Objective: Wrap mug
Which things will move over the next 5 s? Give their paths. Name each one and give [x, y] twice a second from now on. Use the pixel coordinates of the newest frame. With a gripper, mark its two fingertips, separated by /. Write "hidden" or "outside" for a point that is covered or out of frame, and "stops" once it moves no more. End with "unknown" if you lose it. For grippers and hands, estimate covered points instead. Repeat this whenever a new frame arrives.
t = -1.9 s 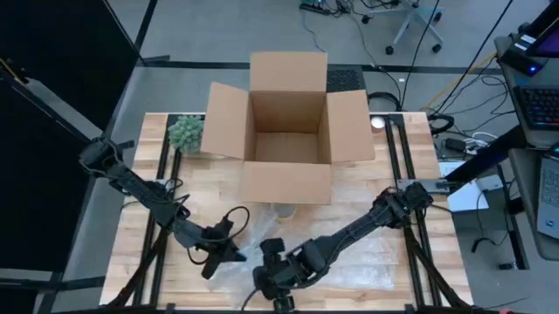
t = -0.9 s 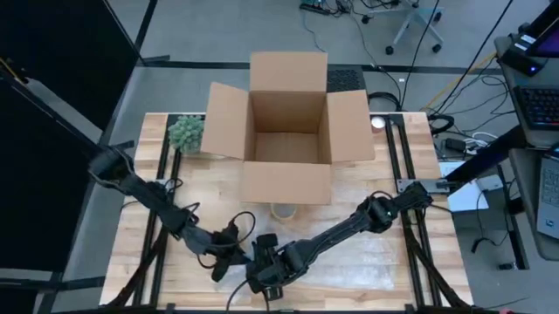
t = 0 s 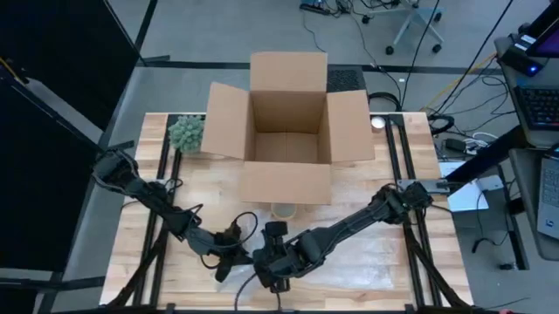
right gripper: [259, 249]/[259, 264] [255, 251]/[256, 264] [257, 254]/[258, 266] [262, 257]/[262, 268] [261, 257]/[261, 264] [266, 257]/[266, 263] [265, 257]/[265, 262] [263, 256]/[263, 262] [262, 256]/[262, 262] [261, 256]/[261, 262] [267, 261]/[267, 269]

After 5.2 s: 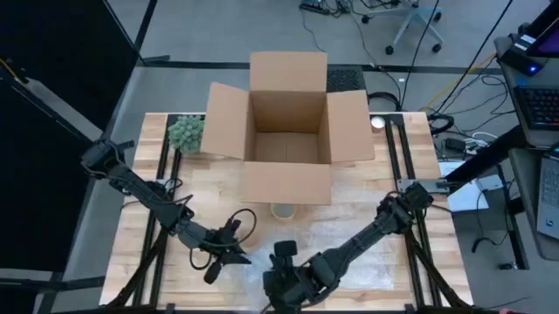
clear bubble wrap sheet: [253, 265] [255, 266] [256, 267] [253, 266] [247, 265] [241, 264] [247, 265] [252, 266] stops
left gripper: [252, 262]/[251, 263] [254, 257]/[253, 262] [254, 258]/[251, 266] [241, 255]/[236, 263] [220, 244]/[215, 252] [199, 234]/[194, 242] [223, 245]/[221, 254] [243, 252]/[242, 261] [241, 254]/[240, 263] [233, 253]/[234, 262] [236, 255]/[239, 265]
right gripper: [271, 264]/[271, 274] [277, 267]/[277, 278] [286, 270]/[286, 283] [285, 270]/[285, 282] [276, 267]/[275, 279] [267, 264]/[266, 276] stops

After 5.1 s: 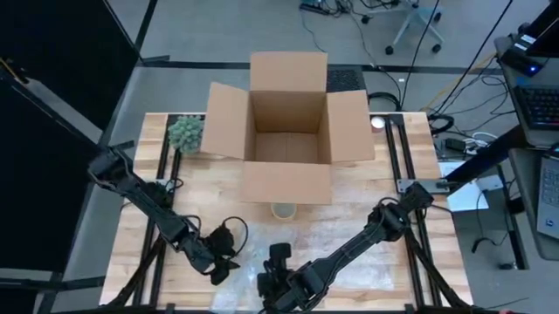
clear bubble wrap sheet: [252, 266] [252, 266] [257, 266] [259, 267] [259, 266] [258, 265] [257, 264] [255, 263] [249, 261] [242, 260] [243, 261]
left gripper: [238, 256]/[240, 266] [236, 257]/[236, 260] [238, 245]/[237, 249] [255, 250]/[253, 253] [252, 250]/[251, 254] [252, 251]/[251, 254] [252, 251]/[250, 254] [242, 245]/[241, 247] [229, 236]/[228, 240] [218, 225]/[216, 232] [224, 223]/[221, 233]
right gripper: [266, 263]/[266, 273] [268, 263]/[267, 274] [270, 262]/[269, 273] [268, 261]/[267, 272] [268, 263]/[267, 274] [264, 259]/[263, 271] [260, 256]/[259, 268] stops

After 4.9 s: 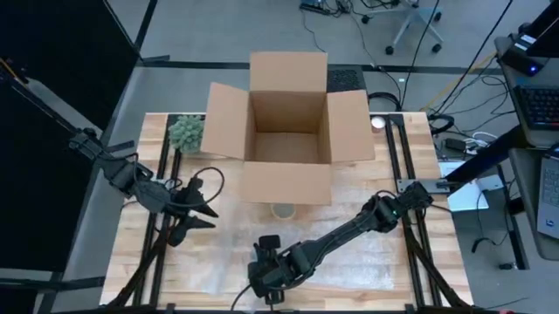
left gripper: [218, 216]/[216, 226] [246, 249]/[243, 260] [259, 256]/[253, 265] [261, 253]/[258, 263] stops
right gripper: [259, 255]/[258, 266] [258, 254]/[257, 265] [257, 254]/[256, 265] [258, 252]/[257, 264] [258, 256]/[257, 268] [257, 253]/[256, 265] [253, 251]/[254, 262] [250, 249]/[251, 259] [248, 250]/[250, 260] stops

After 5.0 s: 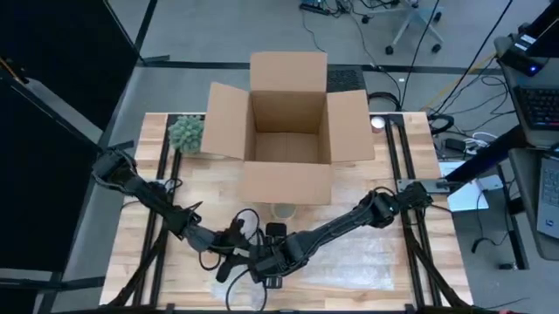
right gripper: [248, 254]/[249, 263] [248, 254]/[249, 263] [251, 252]/[252, 261] [242, 253]/[245, 261] [241, 254]/[244, 261] [240, 254]/[243, 261] [238, 255]/[241, 261] [239, 255]/[242, 261] [241, 254]/[243, 261] [250, 251]/[252, 261] [268, 254]/[268, 267]

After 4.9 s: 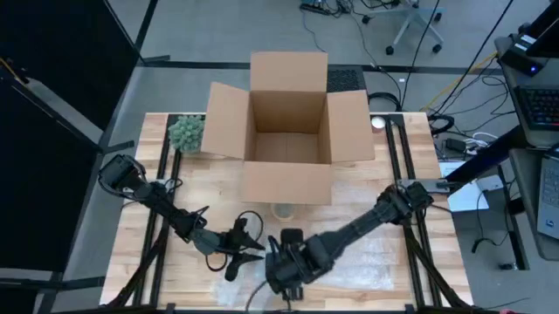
left gripper: [266, 249]/[264, 257] [266, 249]/[264, 257] [266, 249]/[264, 257] [266, 249]/[264, 257] [266, 249]/[264, 257] [266, 249]/[264, 257] [264, 248]/[262, 257] [261, 247]/[258, 257] [232, 244]/[233, 253] [232, 251]/[235, 260] [238, 259]/[242, 269]

